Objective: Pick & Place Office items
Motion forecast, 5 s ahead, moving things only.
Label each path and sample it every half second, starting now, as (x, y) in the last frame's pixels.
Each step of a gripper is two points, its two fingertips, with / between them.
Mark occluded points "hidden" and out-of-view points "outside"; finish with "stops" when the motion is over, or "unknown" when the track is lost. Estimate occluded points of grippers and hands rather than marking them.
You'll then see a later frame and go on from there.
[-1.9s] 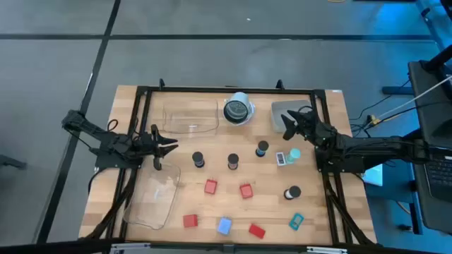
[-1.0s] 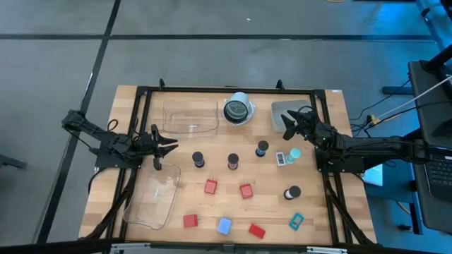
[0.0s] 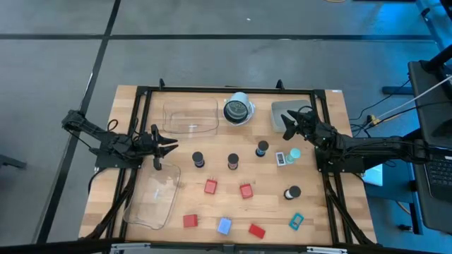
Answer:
robot's right gripper: (282, 114)/(287, 110) (281, 114)/(287, 110) (282, 114)/(287, 110) (281, 114)/(287, 110) (282, 114)/(287, 110) (282, 114)/(287, 110) (282, 114)/(287, 110) (278, 118)/(283, 114) (272, 126)/(277, 120) (282, 137)/(290, 131) (284, 154)/(293, 146)

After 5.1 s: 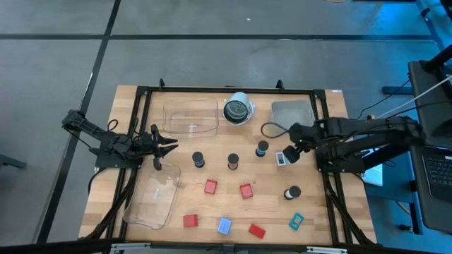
robot's right gripper: (286, 155)/(296, 147) (288, 157)/(298, 147) (292, 158)/(300, 150) (294, 158)/(300, 152) (300, 132)/(308, 126) (297, 108)/(305, 104) (296, 109)/(303, 104) (294, 109)/(301, 105) (285, 110)/(292, 105) (280, 113)/(287, 108) (279, 114)/(287, 108)

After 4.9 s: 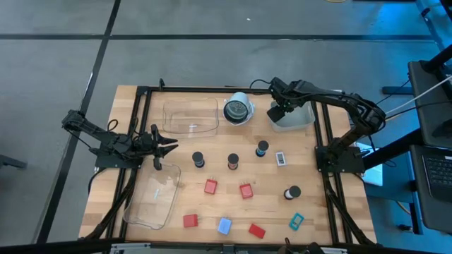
blue bottle with black cap: (262, 148) (262, 148) (262, 148) (262, 148) (262, 148) hidden hidden hidden hidden (262, 148) (277, 140)
robot's right gripper: (280, 113)/(286, 108) (278, 115)/(288, 107) (278, 106)/(289, 98) (265, 140)/(273, 129) (260, 149)/(268, 134) (259, 152)/(266, 138) (259, 151)/(265, 142) (260, 151)/(264, 143) (260, 152)/(264, 145) (259, 149)/(263, 141) (275, 137)/(281, 130)

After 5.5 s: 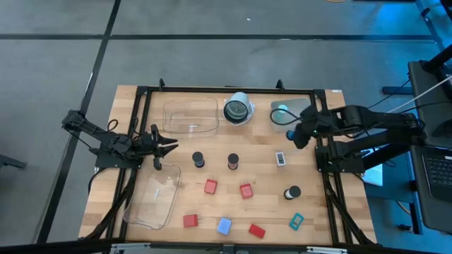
blue bottle with black cap: (293, 132) hidden hidden hidden hidden hidden hidden (289, 109) hidden (289, 109) (289, 109)
robot's right gripper: (295, 132)/(303, 126) (304, 122)/(313, 117) (298, 110)/(307, 106) (293, 111)/(302, 108) (289, 109)/(297, 106) (286, 109)/(294, 105) (284, 106)/(296, 101) (286, 107)/(298, 100) (280, 135)/(290, 126) (281, 161)/(293, 151) (283, 184)/(298, 178)

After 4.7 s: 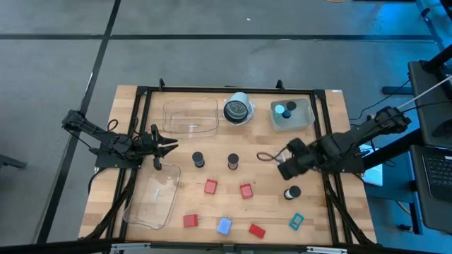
white bottle with black cap: (292, 193) hidden hidden hidden hidden hidden hidden hidden hidden (302, 105) (301, 107)
robot's right gripper: (283, 171)/(297, 163) (284, 193)/(299, 186) (285, 200)/(298, 193) (287, 197)/(295, 193) (289, 194)/(296, 190) (295, 161)/(303, 157) (299, 131)/(308, 129) (298, 114)/(306, 112) (296, 110)/(305, 108) stops

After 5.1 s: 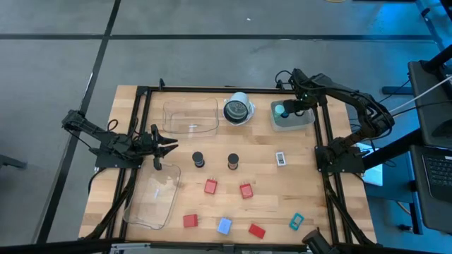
robot's left gripper: (178, 141)/(179, 145) (178, 141)/(179, 145) (178, 141)/(179, 145) (178, 141)/(179, 145) (176, 135)/(177, 138) (175, 132)/(176, 135) (174, 129)/(175, 132) (173, 128)/(174, 130) (174, 130)/(175, 132) (180, 138)/(180, 147) (204, 150)/(206, 162)
robot's right gripper: (297, 111)/(305, 109) (295, 110)/(307, 107) (295, 102)/(308, 99) (289, 103)/(301, 98) (277, 122)/(289, 114) (269, 139)/(280, 129) (265, 155)/(274, 144) stops

